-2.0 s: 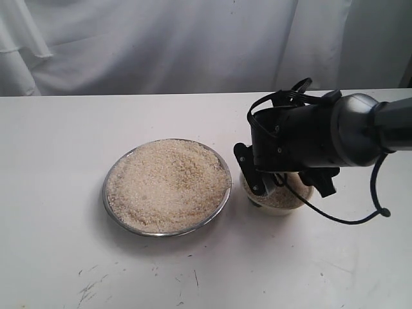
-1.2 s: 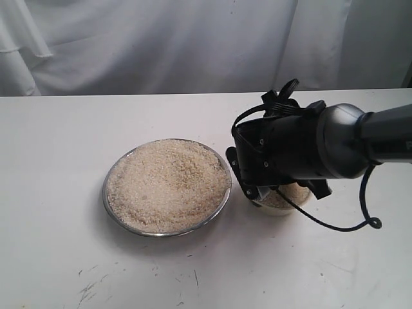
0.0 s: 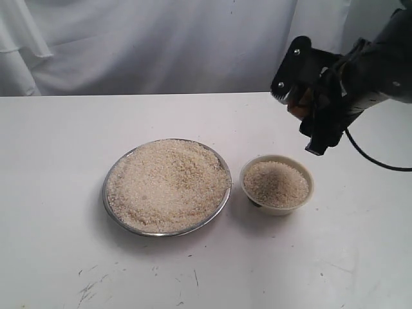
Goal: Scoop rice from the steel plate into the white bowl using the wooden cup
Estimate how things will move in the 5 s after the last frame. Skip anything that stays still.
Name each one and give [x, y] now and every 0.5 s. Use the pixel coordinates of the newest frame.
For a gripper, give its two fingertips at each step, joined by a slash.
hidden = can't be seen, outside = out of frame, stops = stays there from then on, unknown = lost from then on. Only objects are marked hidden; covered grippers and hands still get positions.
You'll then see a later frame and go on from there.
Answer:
wooden cup: [309, 105] [337, 95] [354, 101] [342, 115] [321, 130] [320, 128] [311, 128] [301, 128] [290, 127] [288, 129] [286, 131]
robot's right gripper: [313, 129]/[333, 89] [322, 108]/[356, 79] [336, 126]/[377, 111] [315, 121]/[354, 109] [298, 135]/[333, 124] [301, 131]/[333, 122] [295, 131]/[326, 125] [283, 133]/[311, 127] [268, 129]/[294, 125] [266, 129]/[293, 124] [269, 97]/[298, 95]

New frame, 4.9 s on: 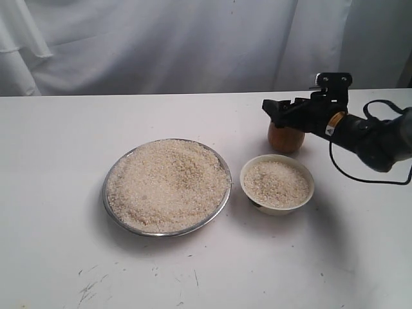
robot's right gripper: [267, 104]/[296, 102] [288, 47]/[310, 48] [325, 24]/[326, 24] [367, 19]/[367, 19] outside outside outside outside outside outside outside

